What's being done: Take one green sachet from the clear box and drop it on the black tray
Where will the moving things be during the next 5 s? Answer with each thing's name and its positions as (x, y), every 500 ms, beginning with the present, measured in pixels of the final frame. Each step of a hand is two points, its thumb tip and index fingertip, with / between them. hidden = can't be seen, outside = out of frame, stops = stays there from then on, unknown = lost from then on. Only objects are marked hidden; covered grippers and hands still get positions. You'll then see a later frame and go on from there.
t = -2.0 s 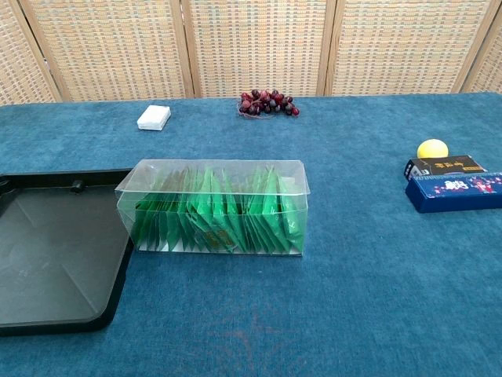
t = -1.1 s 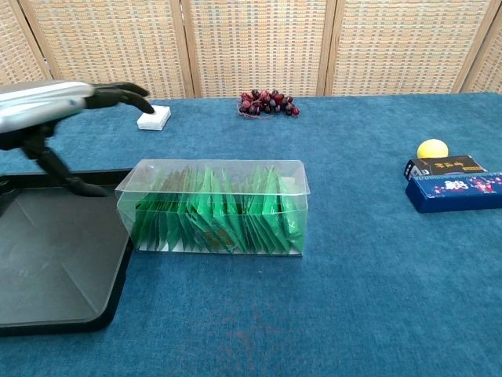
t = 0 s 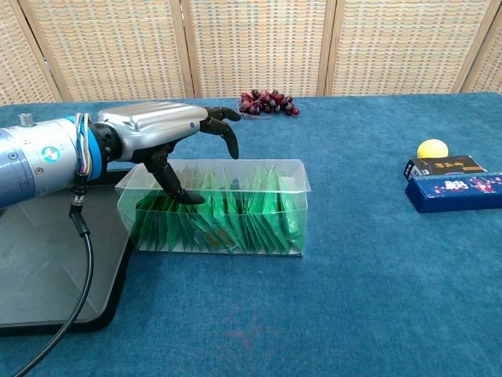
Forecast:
clear plastic box with hinged lid: (215, 207) (215, 203) (216, 184) (217, 179) (217, 178) (216, 177) (214, 175) (214, 180) (215, 186) stops
five-fingered robot hand: (203, 200)/(235, 157) (210, 164)/(232, 149) (200, 129)/(217, 120) (195, 125)/(209, 123) (187, 127)/(197, 130) (186, 131)/(191, 139) (180, 128)/(189, 140) (170, 108)/(193, 85) (179, 101)/(200, 83) (207, 124)/(222, 120) (211, 152)/(225, 147)

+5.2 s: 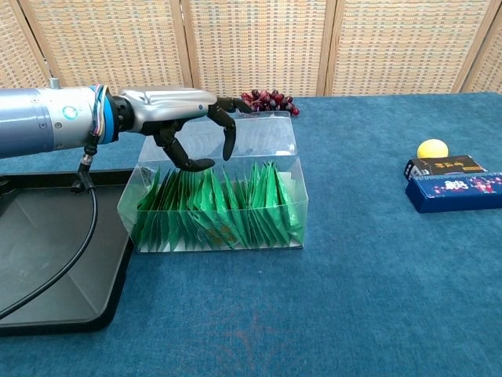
green sachet: (235, 206) (235, 206) (235, 206) (235, 206) (235, 206) (235, 206) (235, 202) (236, 180) (210, 121) (110, 120) (16, 214)
five-fingered robot hand: (213, 163)/(226, 159) (218, 164)/(230, 160) (220, 166)/(231, 162) (220, 169)/(230, 165) (220, 171)/(228, 169) (224, 175)/(230, 174) (225, 172)/(229, 170) (226, 147)/(230, 144) (191, 84)/(195, 78) (86, 87)/(88, 79) (0, 156)/(0, 148)

